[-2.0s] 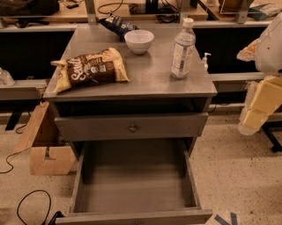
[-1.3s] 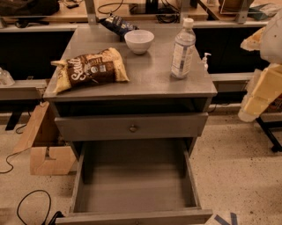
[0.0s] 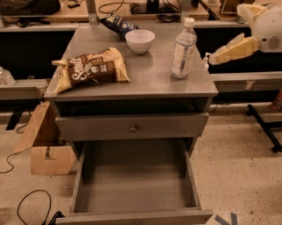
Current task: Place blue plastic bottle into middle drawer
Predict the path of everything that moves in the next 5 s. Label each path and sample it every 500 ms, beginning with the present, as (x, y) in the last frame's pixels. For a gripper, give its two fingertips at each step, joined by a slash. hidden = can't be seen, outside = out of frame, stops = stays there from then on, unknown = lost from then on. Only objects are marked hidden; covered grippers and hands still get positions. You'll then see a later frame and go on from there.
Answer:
clear plastic water bottle: (183, 50) (183, 50) (183, 50) (183, 50) (183, 50) (179, 51) (177, 54) (176, 55) (177, 55) (171, 52) (168, 51)
robot gripper: (210, 60)/(239, 8) (200, 57)/(228, 11) (190, 54)/(218, 15) (180, 51)/(209, 20) (171, 50)/(199, 25) (167, 50)/(186, 32) (166, 56)/(180, 40) (165, 57)/(179, 42) (167, 56)/(180, 42) (160, 54)/(174, 38) (157, 53)/(172, 37)

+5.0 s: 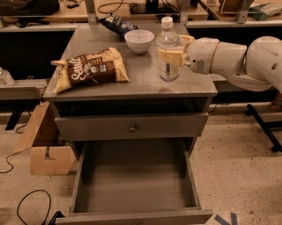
clear plastic water bottle: (168, 51) (166, 62) (169, 93) (166, 110) (152, 125) (135, 145) (124, 160) (119, 170) (116, 175) (114, 180) (113, 184)
robot gripper: (157, 53)/(172, 37) (155, 65)/(170, 48) (158, 96)/(174, 78) (156, 114)/(170, 95) (144, 130)/(155, 111) (129, 151)/(137, 131) (119, 167)/(126, 147) (113, 176)/(121, 157) (111, 181)/(117, 163) (111, 188)/(117, 161) (112, 195)/(118, 158)

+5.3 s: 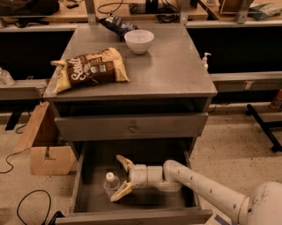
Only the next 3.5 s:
robot gripper: (112, 200)/(118, 157) (115, 199)/(121, 156) (130, 206)/(135, 160) (139, 205)/(143, 155) (142, 203)/(146, 152) (154, 198)/(157, 147) (183, 176)/(189, 120) (211, 151)/(222, 88)

